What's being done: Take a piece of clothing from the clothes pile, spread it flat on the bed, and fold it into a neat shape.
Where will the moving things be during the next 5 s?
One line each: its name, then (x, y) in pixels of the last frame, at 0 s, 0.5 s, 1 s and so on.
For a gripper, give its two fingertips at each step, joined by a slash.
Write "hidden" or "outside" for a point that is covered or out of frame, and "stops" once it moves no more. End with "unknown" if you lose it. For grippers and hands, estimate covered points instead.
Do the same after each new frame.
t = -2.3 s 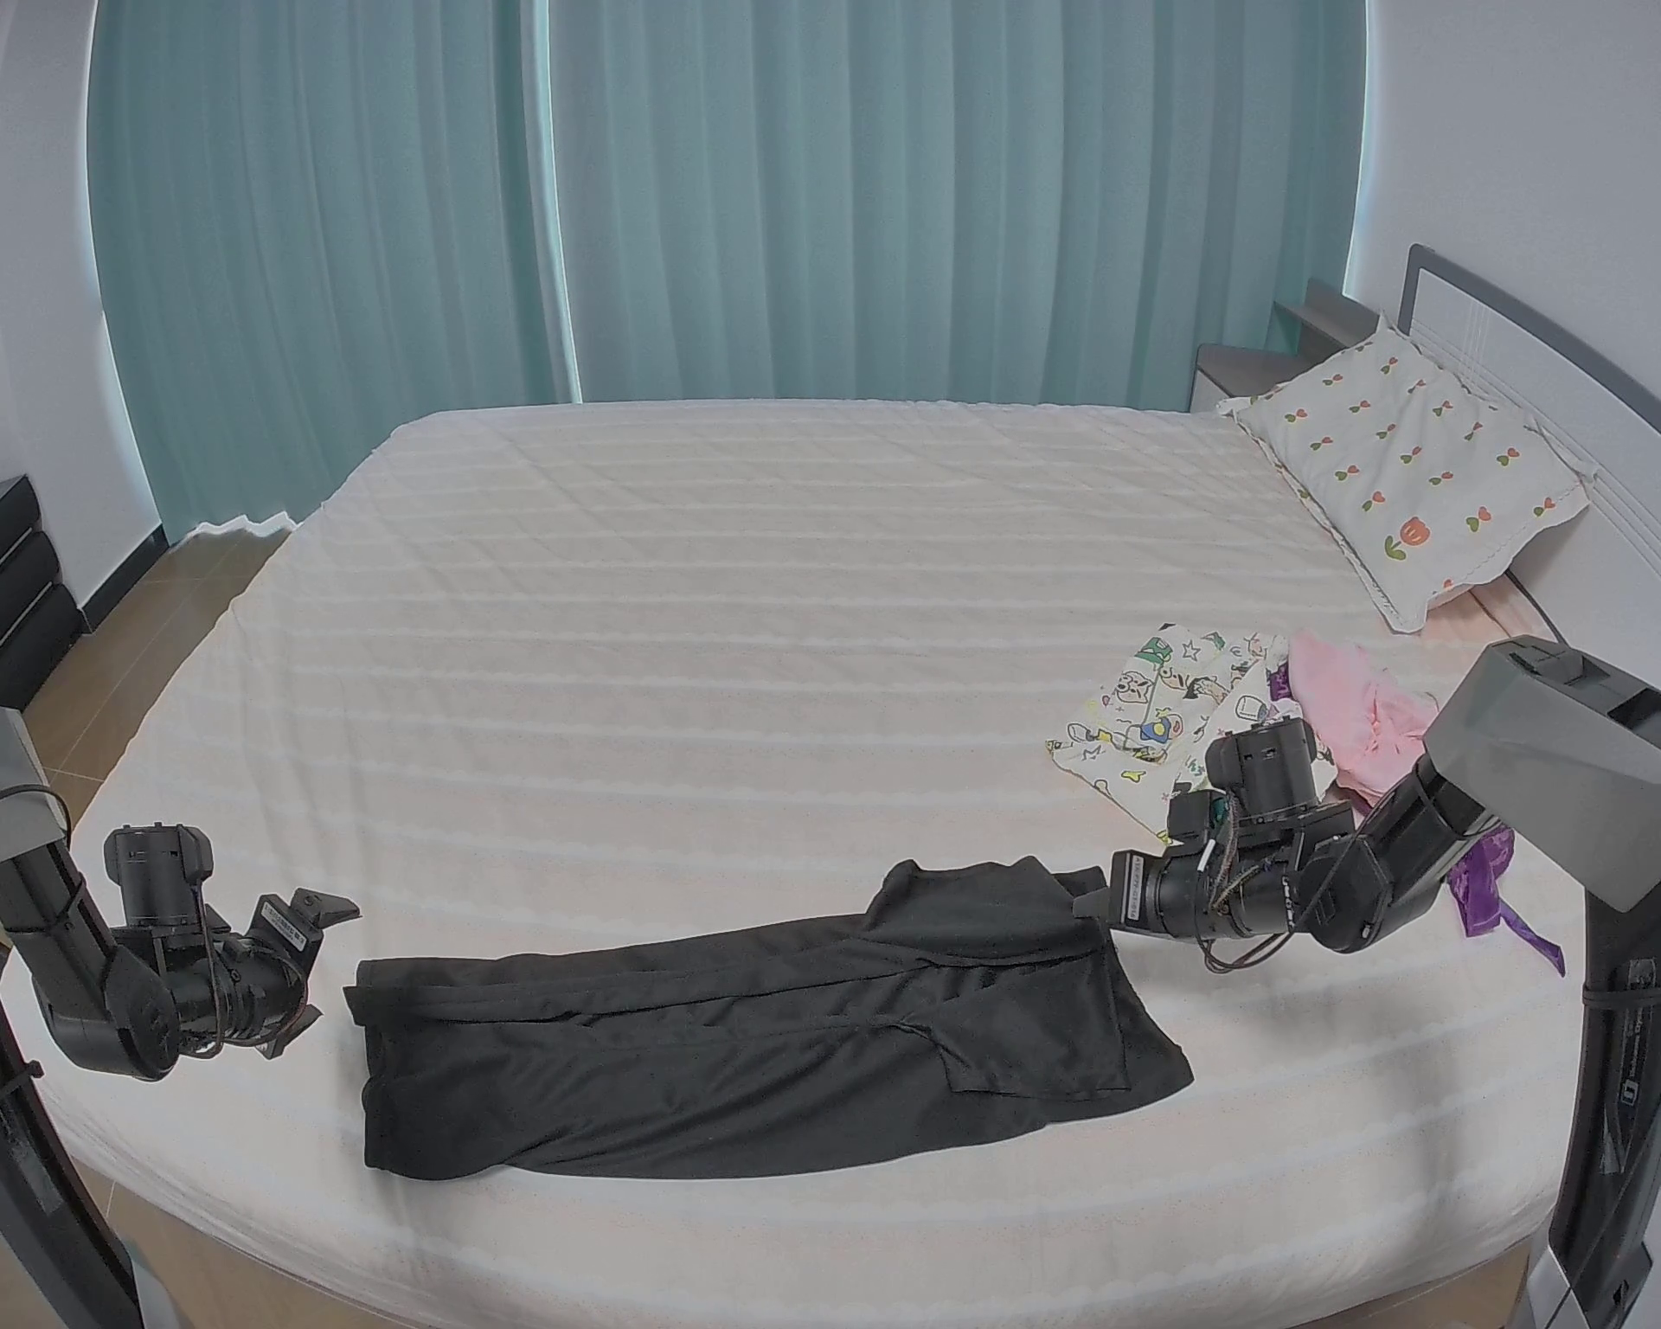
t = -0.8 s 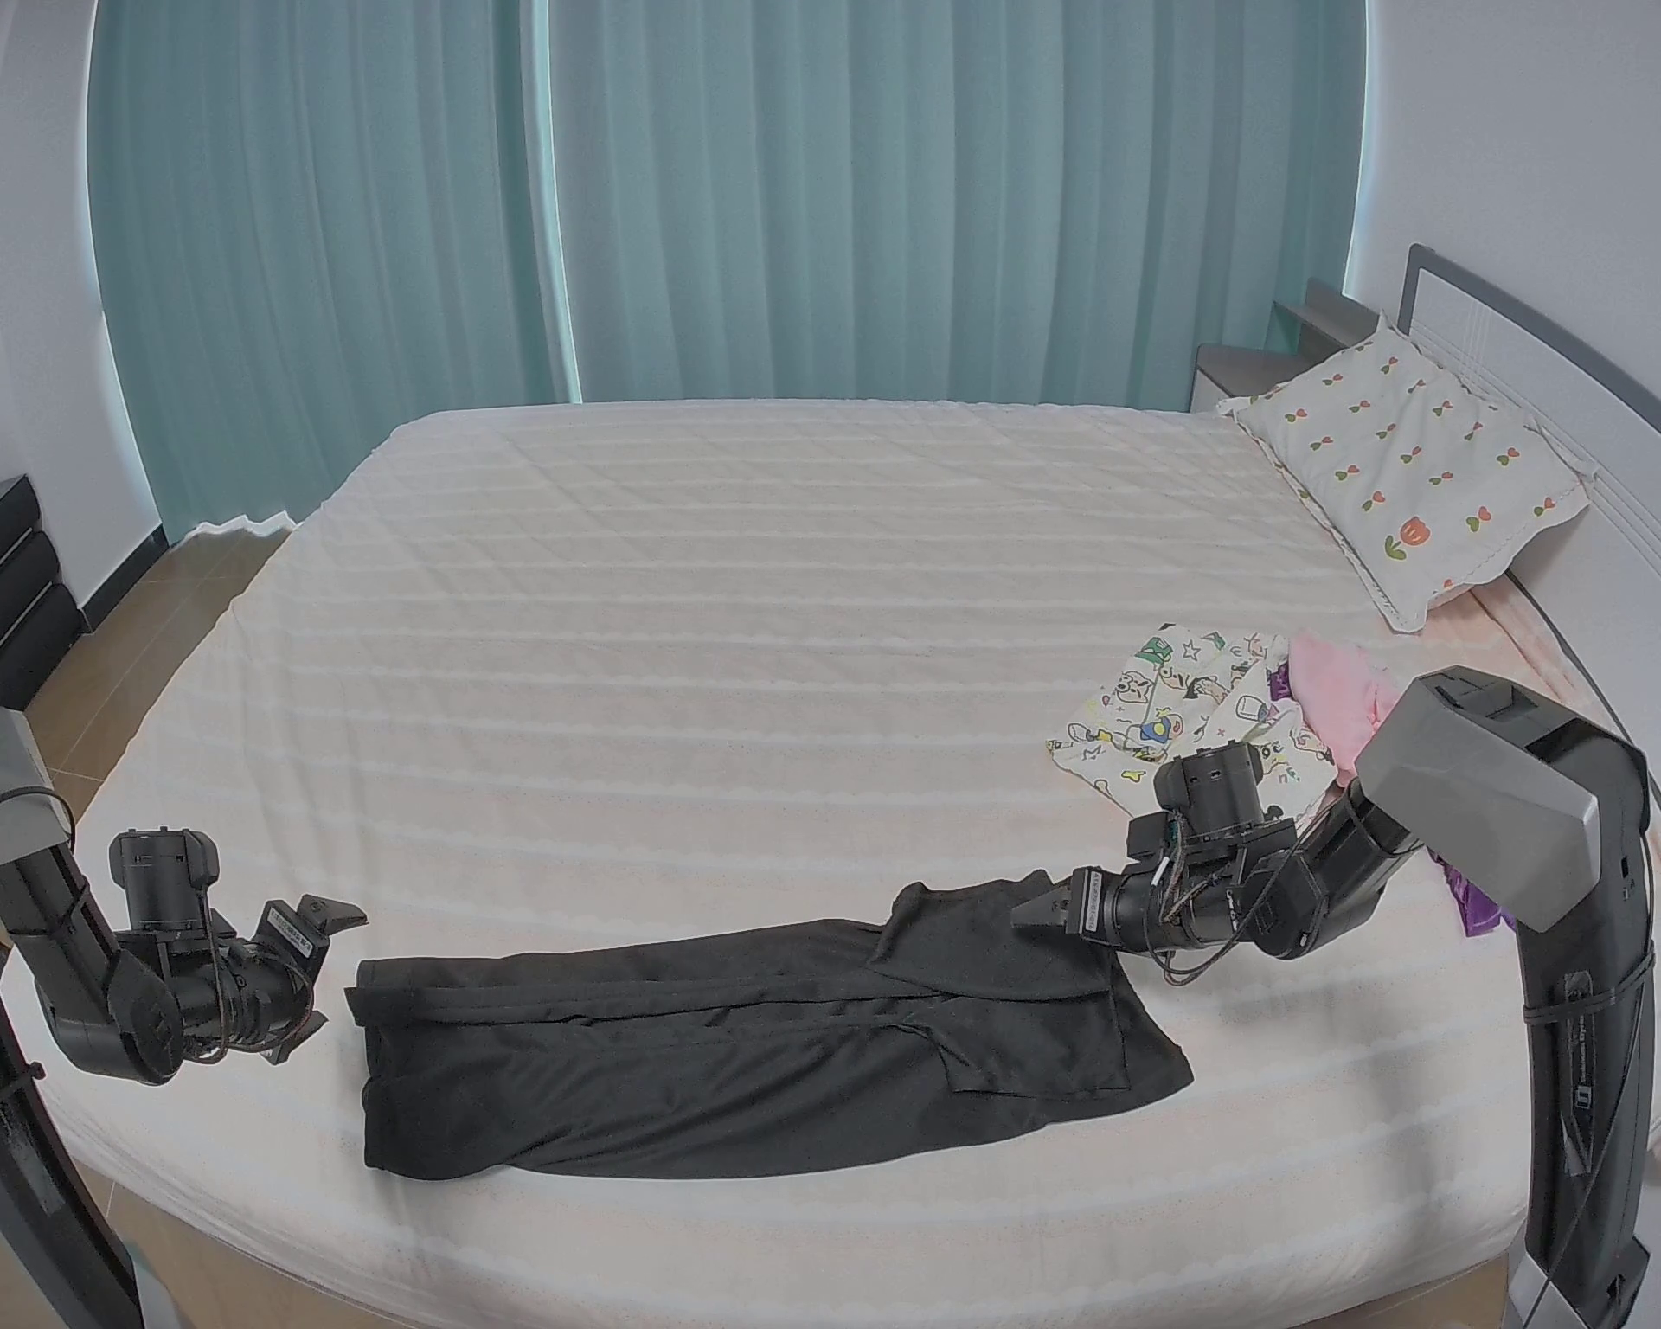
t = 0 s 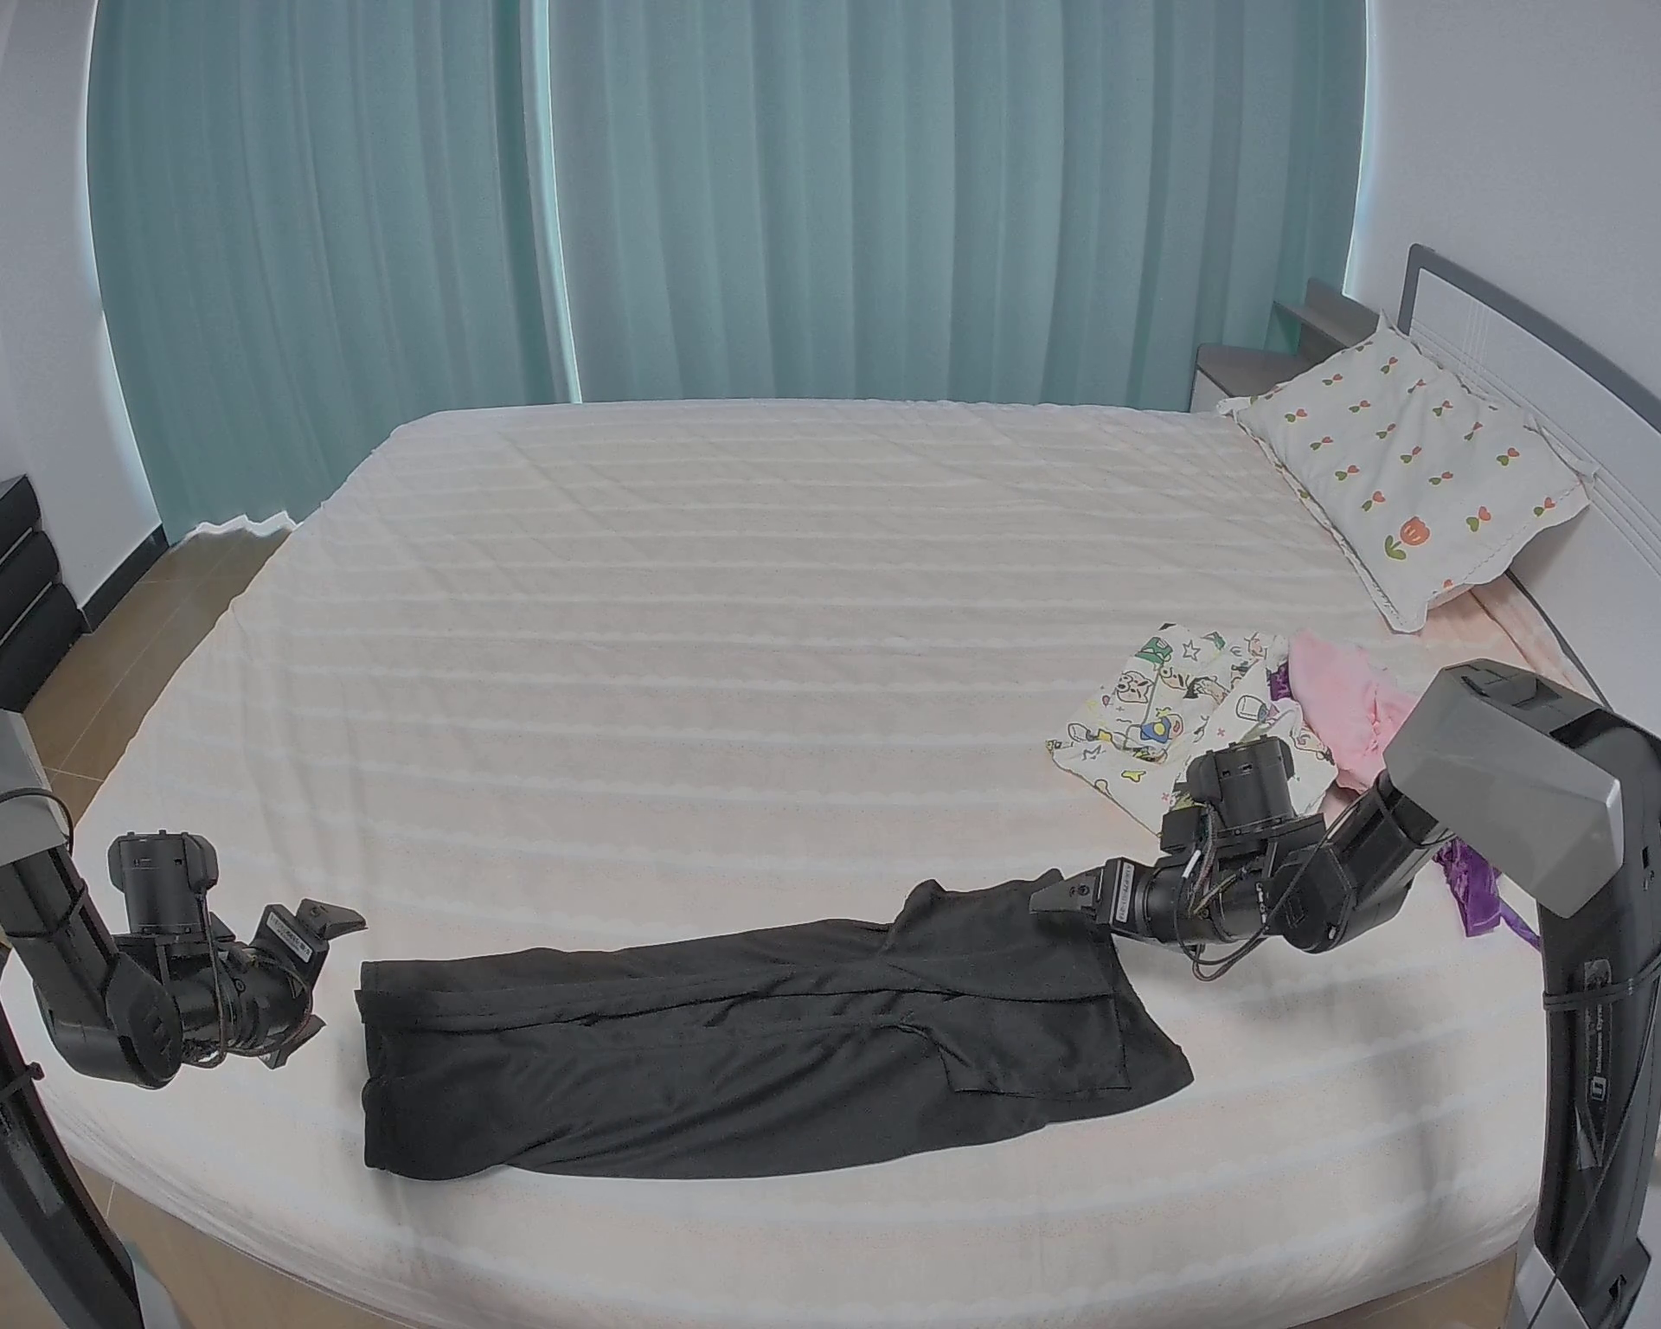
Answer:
black T-shirt: (771, 1044) (771, 1007) (771, 991) (771, 986) stops
robot's left gripper: (319, 1019)/(360, 923) (324, 1030)/(365, 935) (332, 970)/(379, 879) (382, 967)/(437, 901) (394, 968)/(399, 964) (374, 1006)/(414, 973) (333, 986)/(400, 913) (360, 952)/(423, 880) (394, 919)/(405, 908) (362, 900)/(365, 896) (348, 913)/(381, 871)
robot's right gripper: (1037, 900)/(1119, 926) (1118, 918)/(1196, 975) (1150, 913)/(1216, 983) (1151, 931)/(1217, 1000) stops

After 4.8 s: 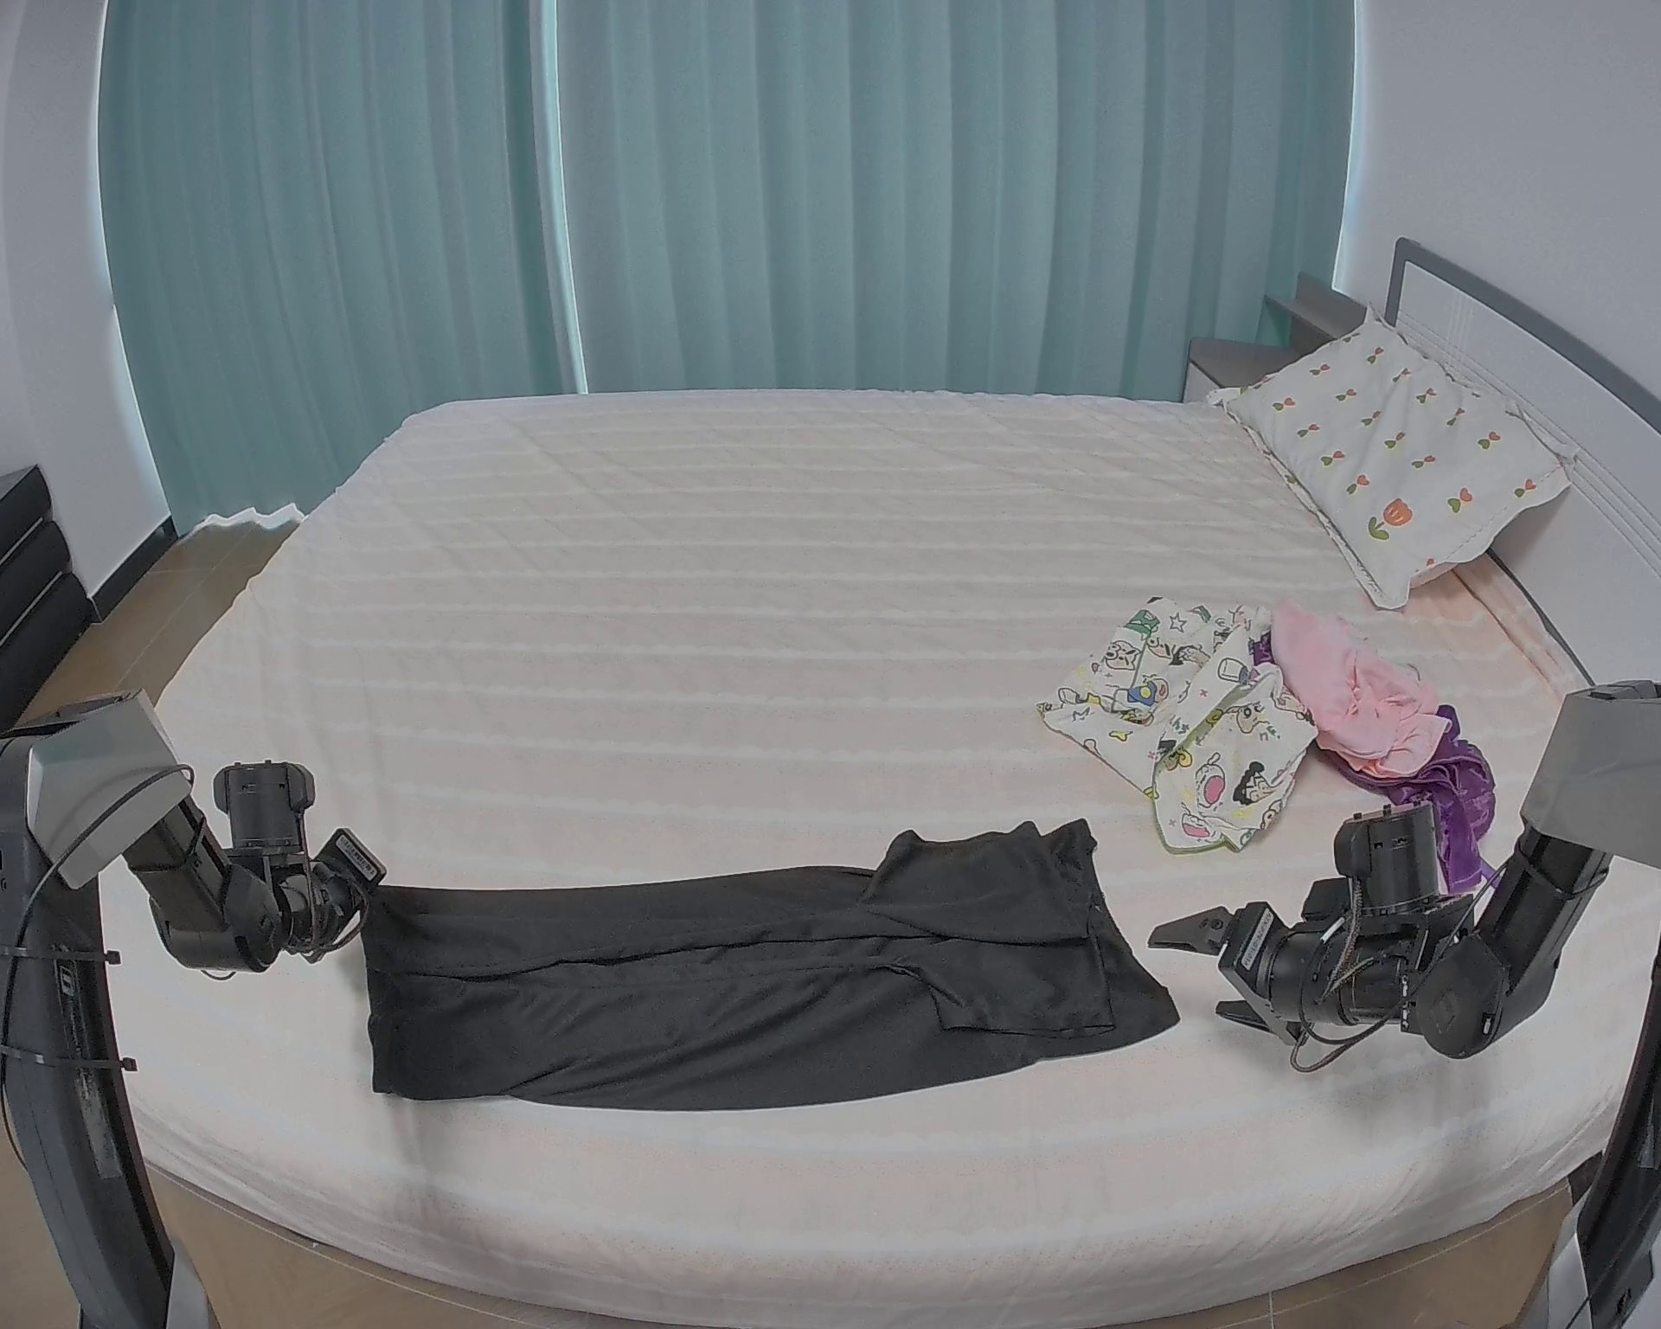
black T-shirt: (760, 979) (763, 981) (763, 981) (763, 981) (763, 981) (763, 981) (755, 983) (744, 986) (698, 994) (628, 999) (646, 1002)
robot's left gripper: (360, 890)/(363, 885) (325, 933)/(380, 858) (358, 963)/(428, 910) (353, 978)/(434, 942) (355, 982)/(439, 954) (365, 986)/(449, 960) (408, 979)/(414, 977) (368, 963)/(375, 960) (308, 947)/(315, 944) (245, 926)/(251, 922) (343, 913)/(349, 909)

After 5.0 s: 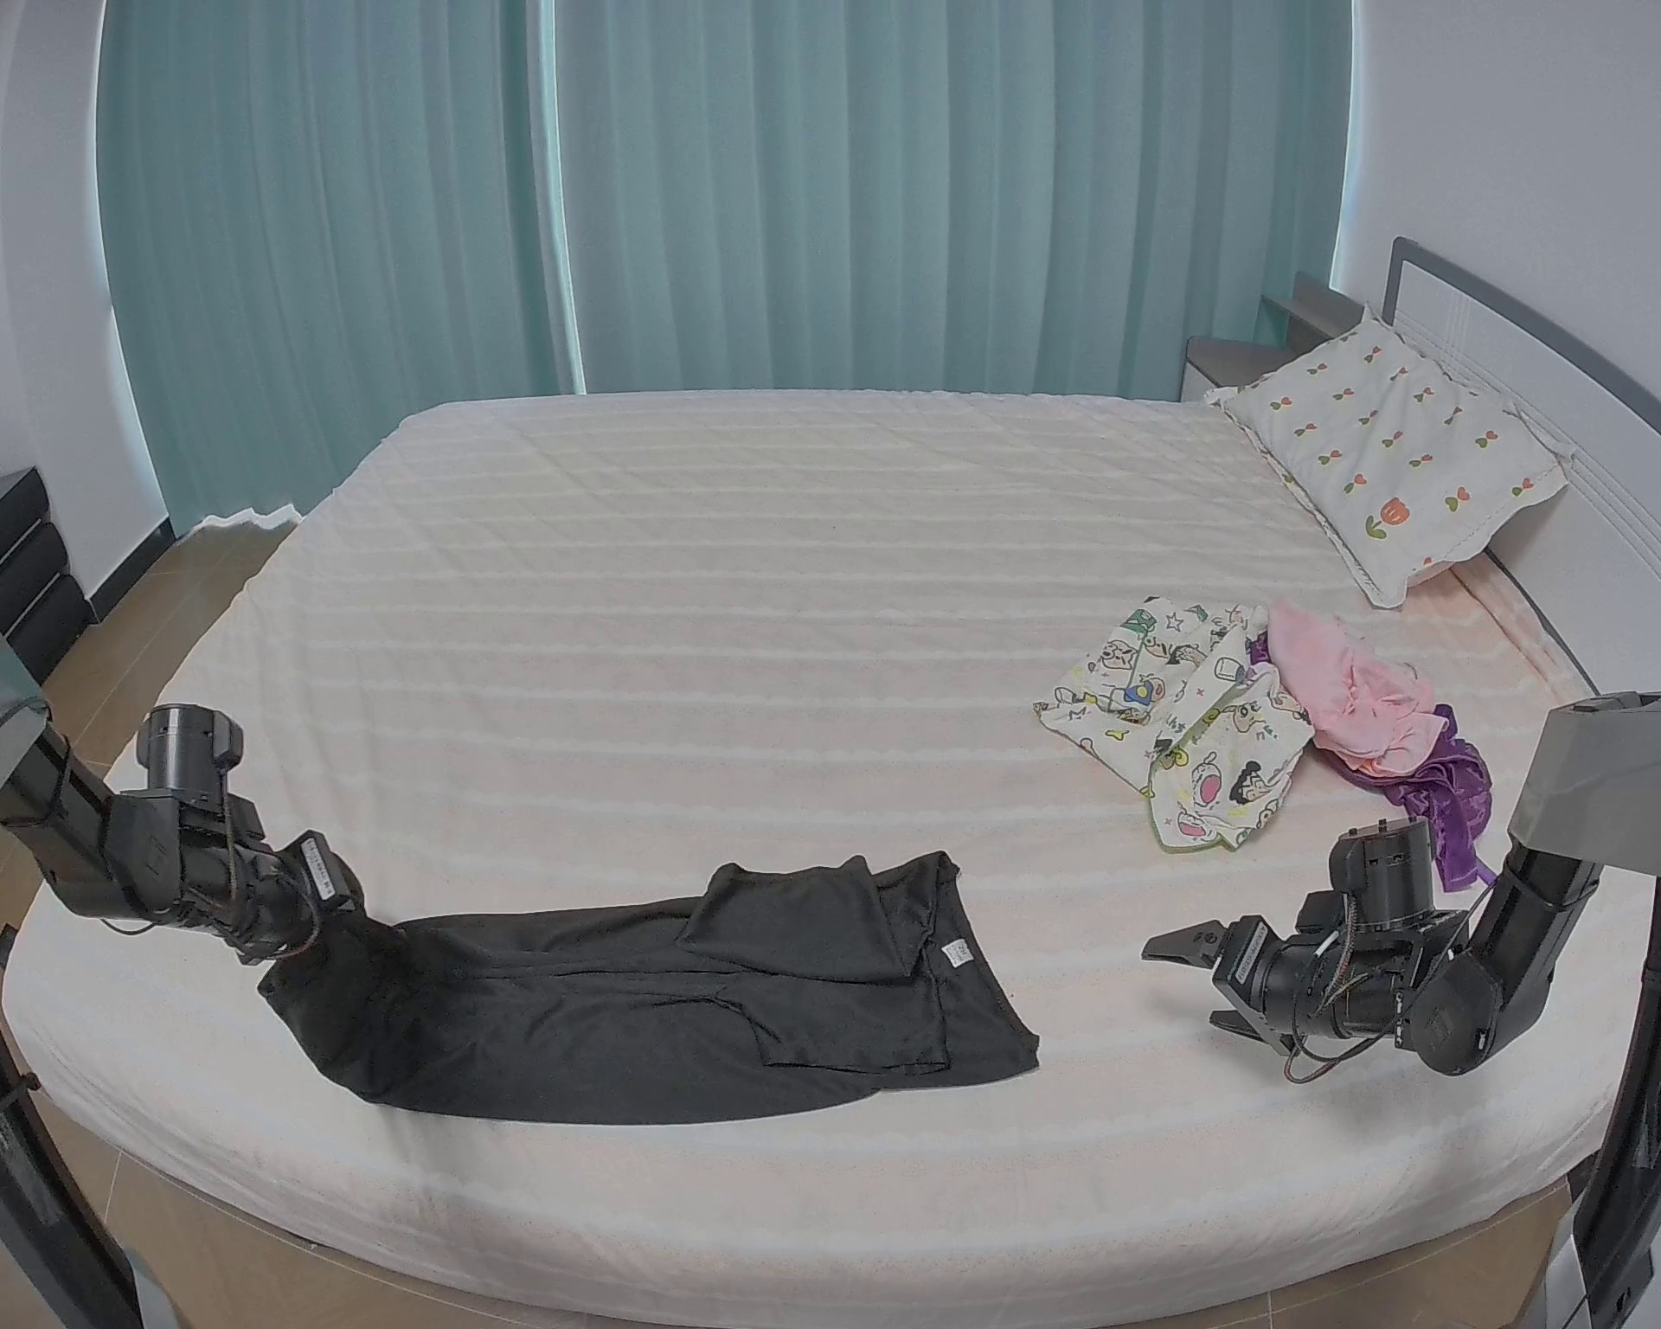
black T-shirt: (646, 1002) (615, 998) (584, 993) (565, 992) (555, 992) (549, 986) (567, 964) (627, 970) (722, 975) (776, 985) (870, 991)
robot's left gripper: (343, 913)/(349, 909) (481, 907)/(489, 902) (557, 891)/(566, 886) (611, 874)/(628, 864) (608, 881)/(698, 799) (582, 955)/(663, 856) (570, 987)/(639, 878) (532, 979)/(587, 867) (521, 979)/(573, 866) (509, 974)/(556, 859) (513, 976)/(556, 858)
robot's right gripper: (1150, 947)/(1215, 1013) (1150, 952)/(1215, 1017) (1144, 958)/(1210, 1022) (1144, 959)/(1210, 1023) (1139, 963)/(1206, 1026) (1139, 965)/(1206, 1028) (1137, 954)/(1203, 1018) (1125, 933)/(1194, 995) (1010, 913)/(1104, 966) (918, 953)/(1030, 978) (916, 960)/(1033, 972)

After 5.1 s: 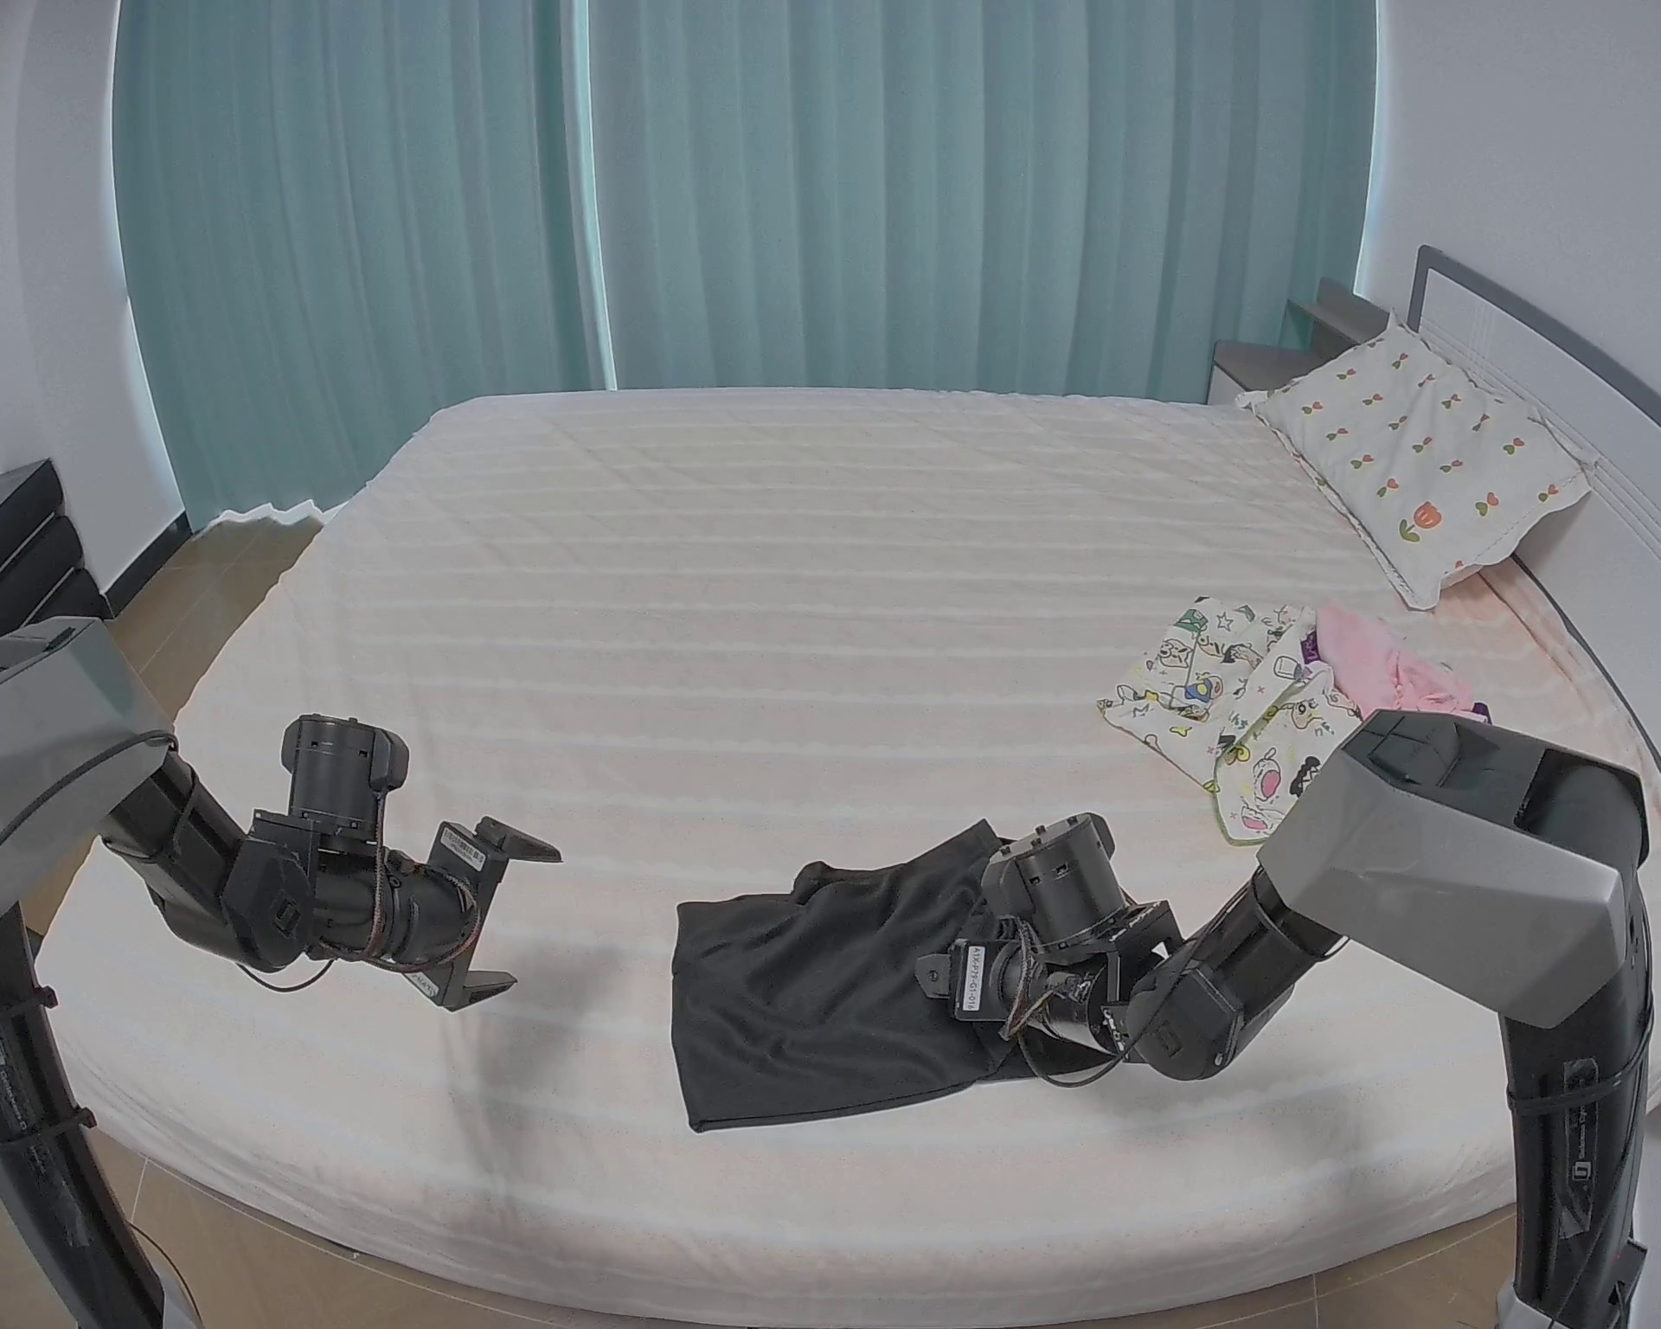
robot's right gripper: (929, 960)/(1048, 965) (1003, 976)/(1118, 968) (1090, 988)/(1204, 986) (1137, 989)/(1248, 990) (1028, 838)/(1124, 875) (969, 846)/(1055, 880) (1041, 844)/(1046, 847) (1067, 841)/(1076, 847) (1050, 858)/(1134, 913) (1059, 998)/(1150, 1039) (1099, 1012)/(1104, 1014)

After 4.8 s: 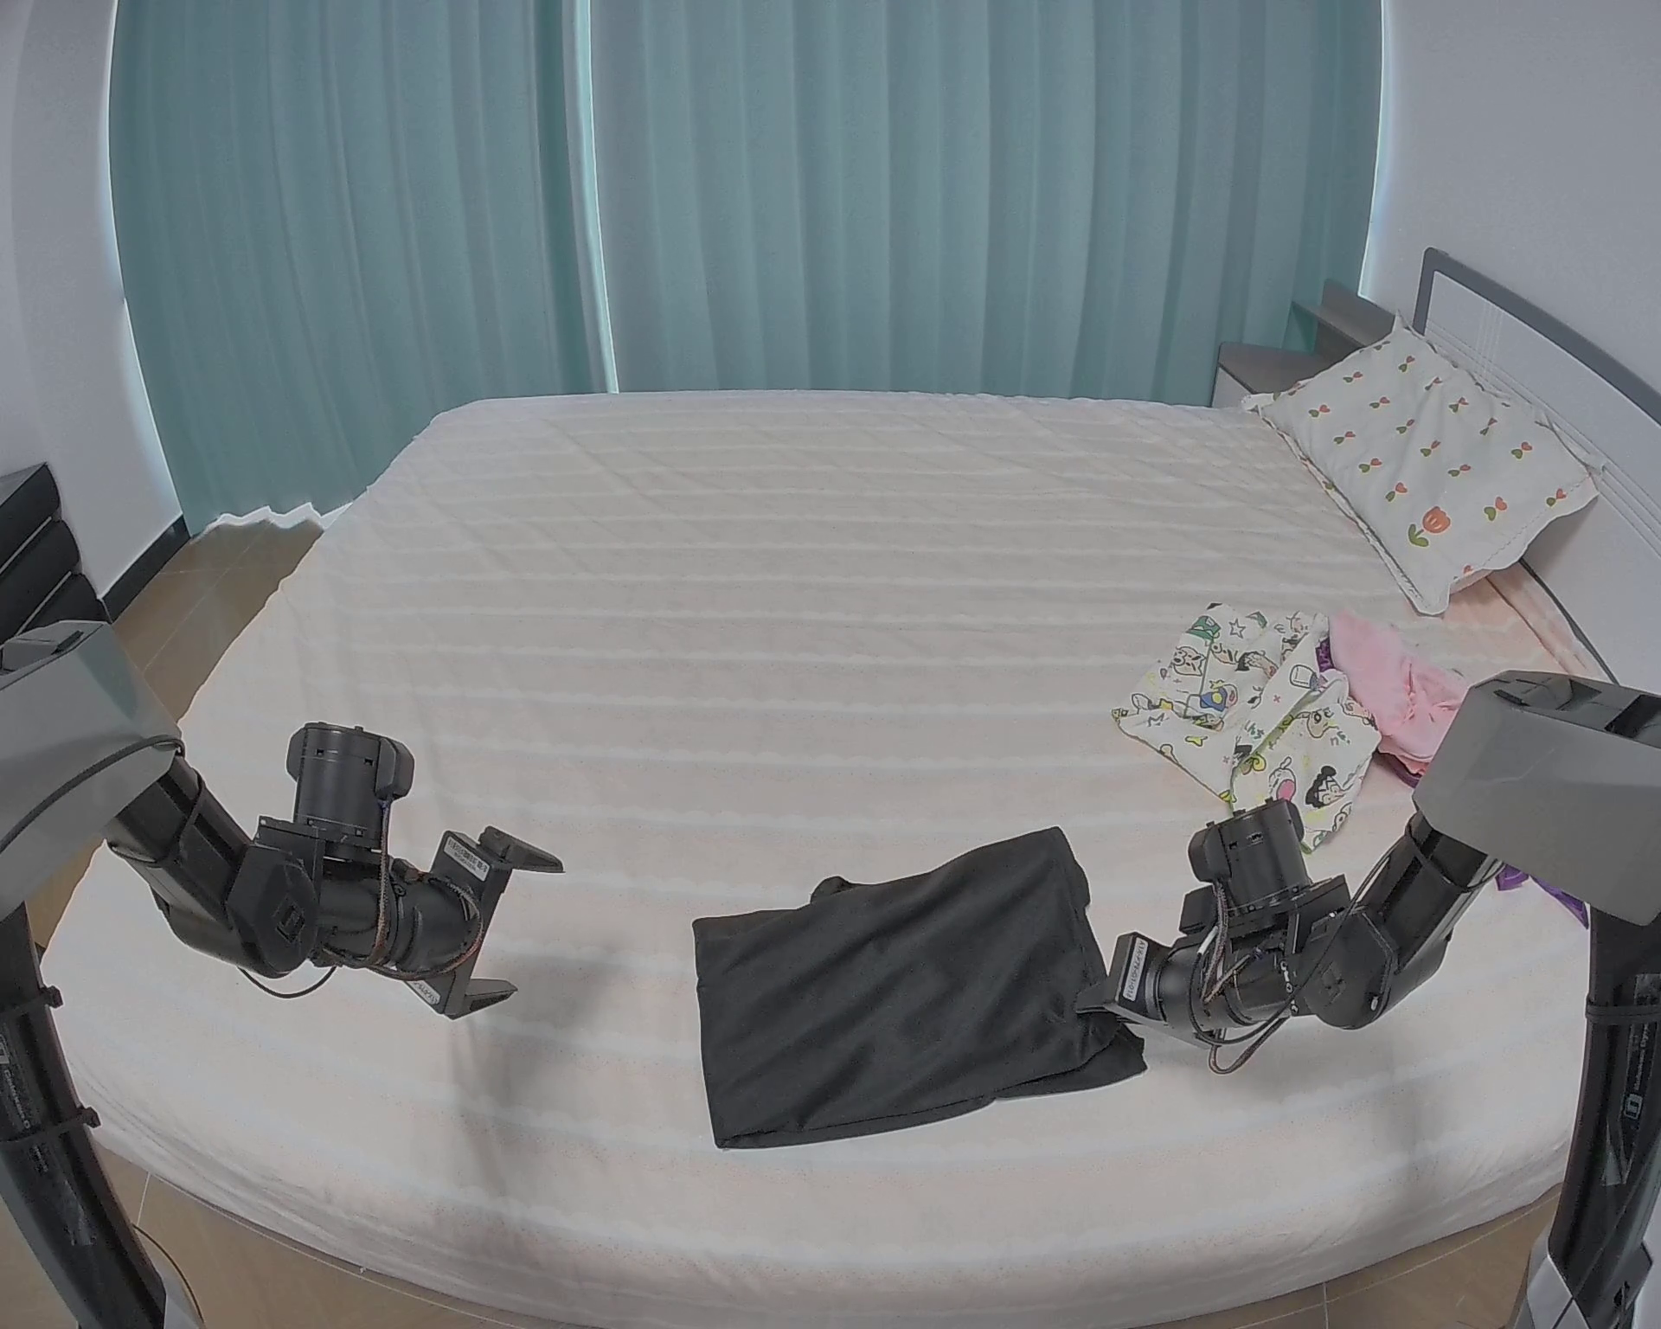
black T-shirt: (911, 997) (916, 998) (920, 999) (921, 999) (921, 999) (921, 999) (921, 999) (921, 999) (921, 999) (923, 1006) (949, 1003)
robot's left gripper: (512, 985)/(558, 869) (512, 984)/(558, 869) (513, 985)/(558, 870) (517, 993)/(564, 879) (590, 1011)/(686, 938) (647, 1012)/(743, 948) (603, 1021)/(687, 950) stops
robot's right gripper: (1081, 998)/(1104, 1008) (1134, 1033)/(1139, 1035) (1156, 1044)/(1162, 1045) (1108, 1006)/(1204, 1034) (1081, 949)/(1167, 987) (1056, 942)/(1138, 975) (1028, 943)/(1113, 969) (986, 965)/(1067, 980) (1023, 971)/(1031, 973) (1039, 960)/(1047, 963) (1074, 962)/(1081, 966)

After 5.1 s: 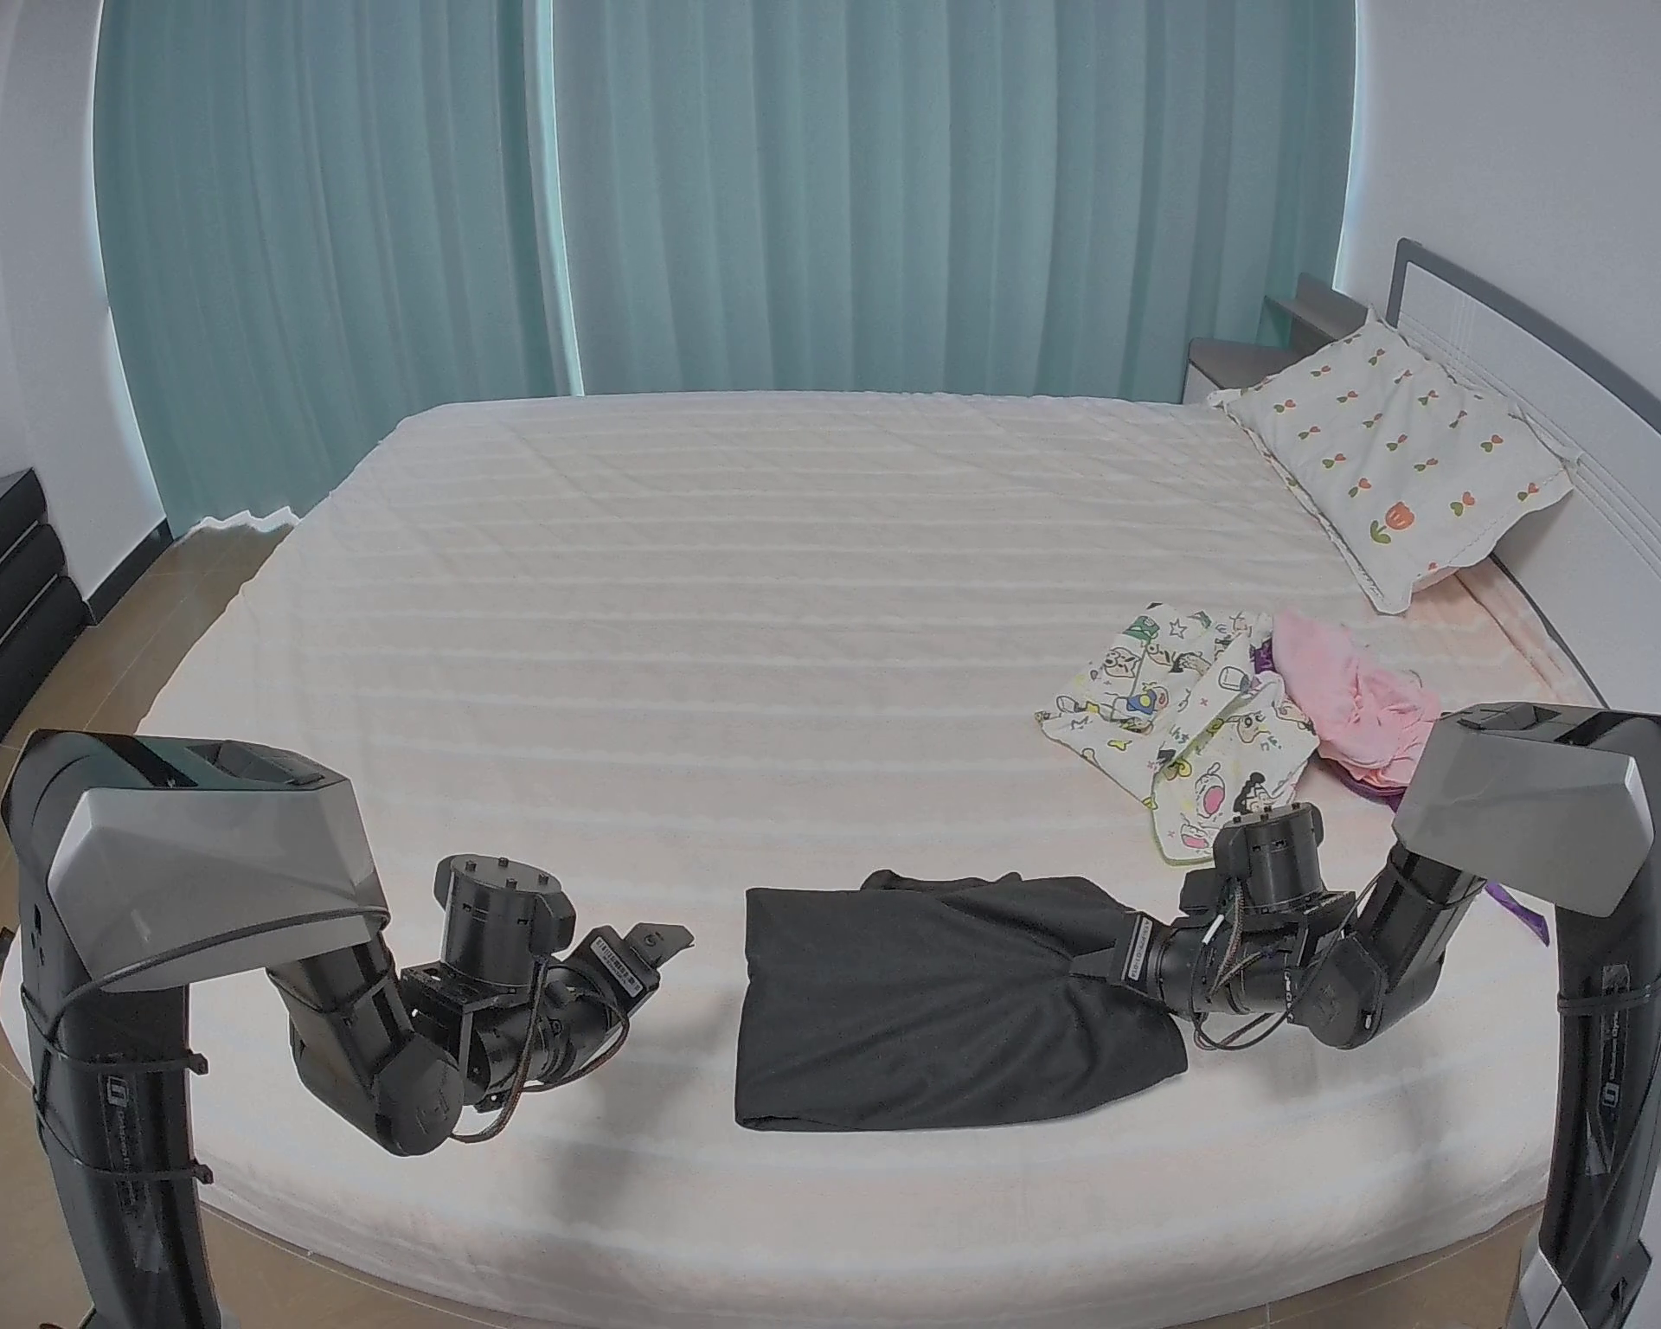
black T-shirt: (955, 1002) (975, 1008) (983, 1016) (979, 1024) (974, 1033) (969, 1042) (971, 1046) stops
robot's right gripper: (1078, 962)/(1086, 966) (1101, 972)/(1108, 975) (1115, 993)/(1123, 997) (1085, 997)/(1163, 1033) (1120, 1096)/(1199, 1100) (1185, 1141)/(1190, 1141) (1199, 1159)/(1229, 1151) (1151, 1022)/(1226, 1052) (1125, 965)/(1145, 977) (1148, 952)/(1152, 955) (1162, 929)/(1170, 935)

